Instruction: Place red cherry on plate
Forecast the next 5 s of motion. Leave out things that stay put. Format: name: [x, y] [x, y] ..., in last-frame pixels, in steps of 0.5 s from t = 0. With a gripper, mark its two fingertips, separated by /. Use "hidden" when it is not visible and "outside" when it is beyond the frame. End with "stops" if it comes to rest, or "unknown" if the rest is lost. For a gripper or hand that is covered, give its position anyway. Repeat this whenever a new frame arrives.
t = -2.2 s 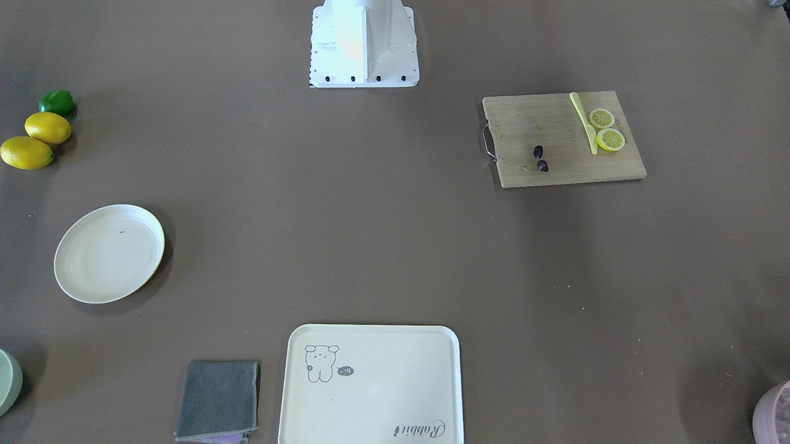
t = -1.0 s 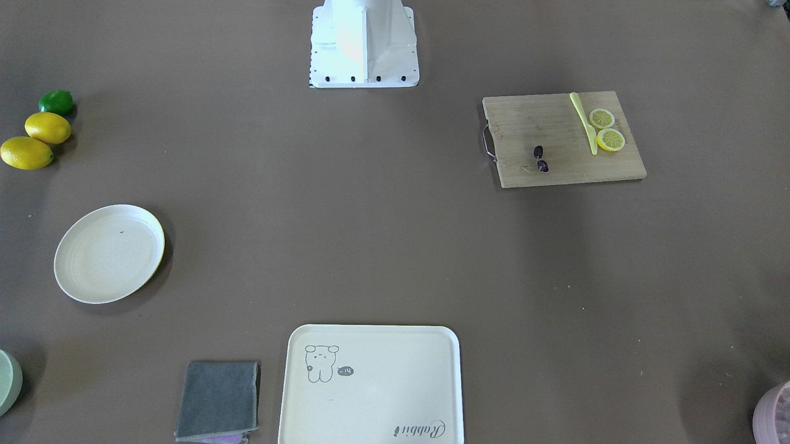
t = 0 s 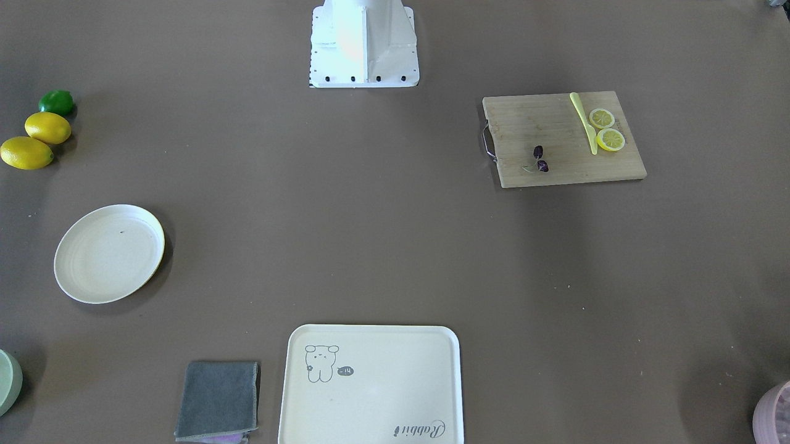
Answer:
round white plate: [110, 254] [110, 254] [110, 254] [110, 254] [110, 254] [110, 254] [110, 254] [121, 250] [157, 242] [212, 233] [321, 220]
robot's right gripper: outside outside outside [1, 218]/outside [48, 236]/[1, 238] [79, 253]/[35, 255] [76, 252]/[46, 253] [71, 253]/[68, 253] [78, 235]/[76, 235] [165, 236]/[163, 237] [268, 225]/[266, 225]

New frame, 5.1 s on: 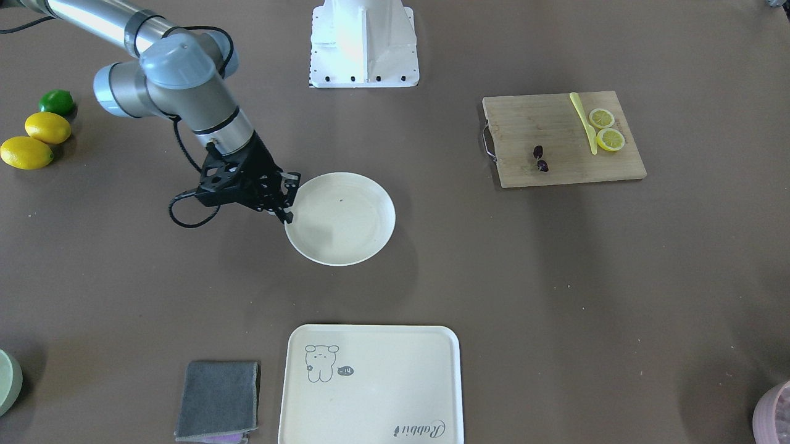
round white plate: [339, 218] [367, 208] [378, 206] stops
robot's left gripper: outside outside outside outside/[785, 171] [707, 200]/[669, 196] [632, 189]/[592, 187] [580, 161]/[541, 160] [555, 151]/[524, 150] [550, 154]/[525, 154] [550, 157]/[528, 157] [543, 159]/[536, 158]
robot's right gripper: [283, 221]/[281, 222] [328, 205]/[327, 205] [337, 203]/[335, 203] [336, 203]/[333, 204] [339, 202]/[328, 203] [326, 210]/[290, 211] [264, 225]/[220, 226] [225, 239]/[179, 241] stops

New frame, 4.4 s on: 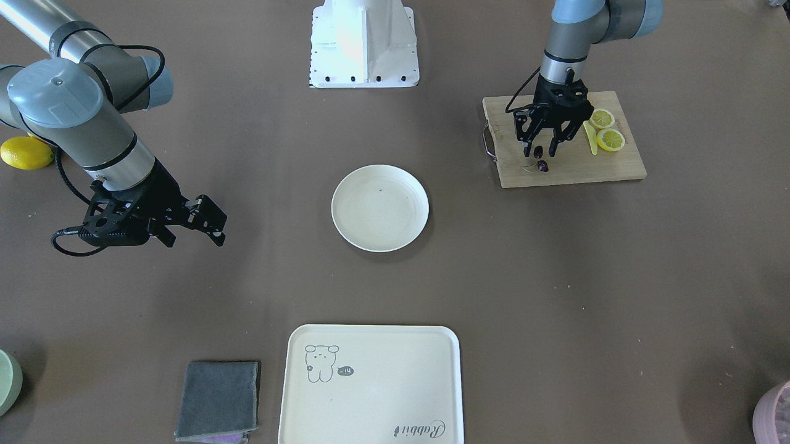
pair of dark red cherries: [539, 159] [541, 159] [529, 162] [507, 167] [470, 179] [413, 200] [385, 211] stops
robot's left gripper: [550, 156]/[527, 156] [545, 158]/[533, 158] [540, 157]/[536, 157] [521, 162]/[517, 162] [452, 167]/[447, 167] [396, 195]/[391, 195] [385, 205]/[380, 205] [400, 205]/[383, 205] [449, 215]/[403, 212] [559, 247]/[508, 243] [731, 260]/[673, 258]
robot's right gripper: [222, 241]/[177, 242] [224, 241]/[178, 242] [218, 243]/[172, 244] [126, 258]/[72, 257] outside outside outside outside outside outside outside

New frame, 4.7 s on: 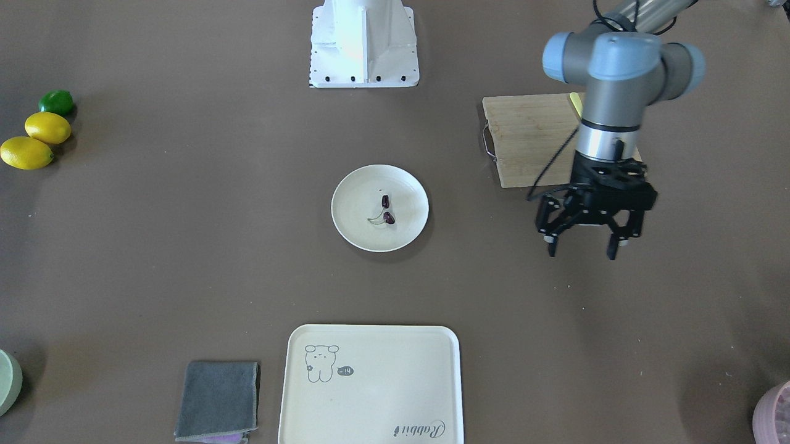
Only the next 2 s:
robot's left gripper: [613, 258]/[559, 255] [788, 249]/[728, 247] outside outside outside

